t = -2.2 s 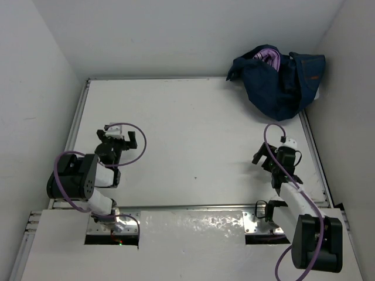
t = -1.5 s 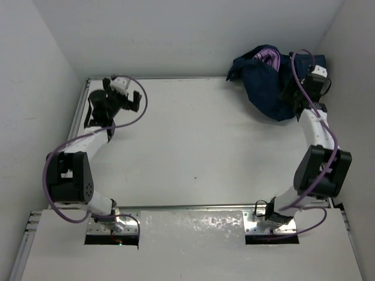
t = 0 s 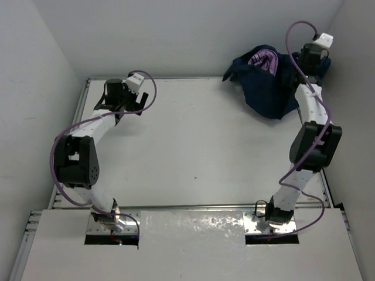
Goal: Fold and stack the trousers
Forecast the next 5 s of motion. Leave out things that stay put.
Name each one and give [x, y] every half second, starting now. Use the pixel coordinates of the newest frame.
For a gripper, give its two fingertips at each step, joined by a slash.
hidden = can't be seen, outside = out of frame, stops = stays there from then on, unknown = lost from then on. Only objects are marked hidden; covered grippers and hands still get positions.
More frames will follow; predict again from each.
dark blue jeans: [277, 81] [271, 70] [238, 57] [214, 109] [210, 162] [209, 174] [209, 174] [210, 175] [211, 176] [213, 158] [198, 145]
robot's left gripper: [124, 96]/[142, 105] [118, 99]/[137, 107] [116, 100]/[137, 105] [100, 100]/[122, 98] [113, 81]/[127, 85] [148, 146]/[158, 157] [154, 146]/[161, 158] [193, 144]/[201, 160] [203, 156]/[210, 163] [201, 148]/[201, 148] [147, 86]/[148, 88]
robot's right gripper: [307, 63]/[307, 63] outside outside outside [197, 104]/[202, 103] [215, 108]/[229, 107] [230, 140]/[244, 139] [238, 149]/[238, 149] [241, 151]/[241, 151] [249, 152]/[249, 152] [265, 167]/[265, 167]

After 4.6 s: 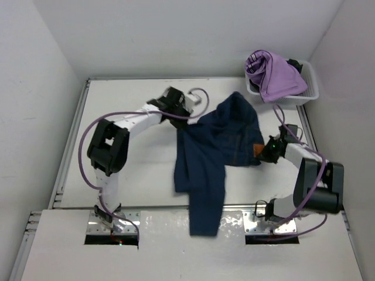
dark blue jeans: [213, 153] [195, 143] [182, 136] [182, 136] [182, 136] [178, 136] [176, 138] [178, 140] [178, 140] [176, 140] [192, 108]
robot's left gripper: [185, 126]/[185, 126] [135, 77]/[144, 83] [114, 101]/[126, 106] [130, 154]/[141, 160] [138, 165]/[150, 171] [139, 152]/[139, 152] [96, 122]/[103, 124] [82, 134]/[92, 137] [89, 130]/[104, 135] [100, 133]/[100, 133] [76, 86]/[76, 86]
robot's right gripper: [257, 157]/[257, 157] [264, 171]/[264, 171] [267, 139]/[279, 144] [223, 95]/[235, 95] [215, 98]/[226, 99] [216, 108]/[222, 107] [240, 137]/[240, 137] [237, 126]/[249, 124] [236, 143]/[252, 140] [237, 149]/[237, 149] [254, 83]/[254, 83]

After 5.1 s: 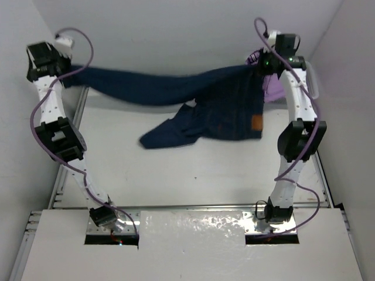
dark blue jeans: [195, 103] [196, 120] [207, 144] [211, 148] [212, 150] [212, 150] [211, 151] [206, 156] stops
robot's left gripper: [67, 69]/[67, 69] [60, 75]/[60, 75] [77, 143]/[77, 143] [76, 142]/[76, 142] [64, 170]/[67, 178] [83, 147]/[88, 151] [90, 176]/[95, 181] [79, 165]/[83, 172] [79, 158]/[84, 164] [142, 81]/[149, 86] [198, 113]/[207, 120]
robot's right gripper: [258, 71]/[258, 71] [281, 95]/[281, 95] [281, 166]/[281, 166] [284, 167]/[288, 170] [308, 158]/[323, 175] [273, 121]/[274, 121] [201, 157]/[201, 157] [196, 175]/[196, 175] [206, 176]/[206, 176] [267, 121]/[274, 125] [279, 129]/[290, 138]

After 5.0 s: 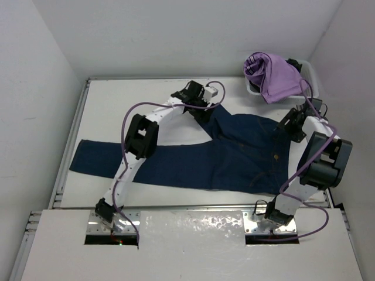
dark blue jeans: [204, 159] [204, 159] [204, 159] [195, 153] [192, 148] [190, 146] [190, 149] [190, 150] [189, 150] [185, 152] [182, 150]
robot's left gripper: [198, 113]/[207, 120] [191, 112]/[202, 119] [203, 121]/[203, 121] [140, 108]/[140, 108] [108, 93]/[108, 93] [98, 61]/[98, 61] [97, 91]/[97, 91] [93, 118]/[93, 118] [88, 107]/[88, 107] [74, 99]/[74, 99] [67, 116]/[67, 116]
robot's right gripper: [279, 129]/[289, 138] [281, 128]/[292, 137] [284, 132]/[285, 132] [284, 132]/[284, 132] [284, 131]/[284, 131] [284, 127]/[284, 127] [281, 122]/[285, 124] [273, 114]/[284, 120] [274, 123]/[274, 123] [289, 107]/[289, 107] [280, 123]/[280, 123]

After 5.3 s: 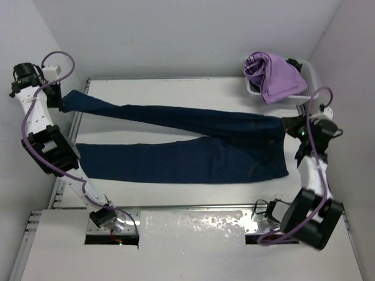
dark blue jeans: [182, 147] [178, 162] [178, 163] [178, 163] [178, 163] [178, 163] [178, 163] [178, 161] stops
robot's left gripper: [61, 108]/[61, 108] [64, 160]/[64, 160] [60, 158]/[60, 158] stops
robot's right gripper: [283, 118]/[283, 118] [281, 153]/[281, 153] [298, 164]/[304, 178] [278, 163]/[283, 167] [264, 174]/[270, 180] [266, 170]/[271, 176] [267, 170]/[273, 176] [268, 171]/[272, 175] [273, 165]/[275, 167] [273, 153]/[281, 161] [268, 163]/[275, 169]

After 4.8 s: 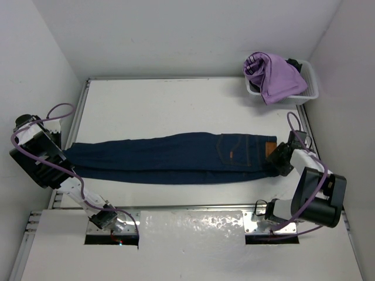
dark blue jeans: [178, 159] [177, 158] [176, 157] [176, 157] [176, 157] [175, 156] [170, 156] stops
robot's left gripper: [61, 156]/[61, 156] [61, 157]/[61, 157] [61, 156]/[61, 156] [60, 156]/[60, 156] [60, 155]/[60, 155] [58, 153]/[58, 153] [51, 144]/[51, 144] [56, 148]/[56, 148] stops
robot's right gripper: [267, 163]/[276, 171] [271, 163]/[273, 165] [277, 155]/[280, 157] [271, 157]/[275, 160] [268, 161]/[268, 161] [275, 152]/[275, 152] [283, 154]/[283, 154] [223, 149]/[231, 140] [226, 167]/[228, 156] [223, 160]/[225, 153] [226, 165]/[227, 159]

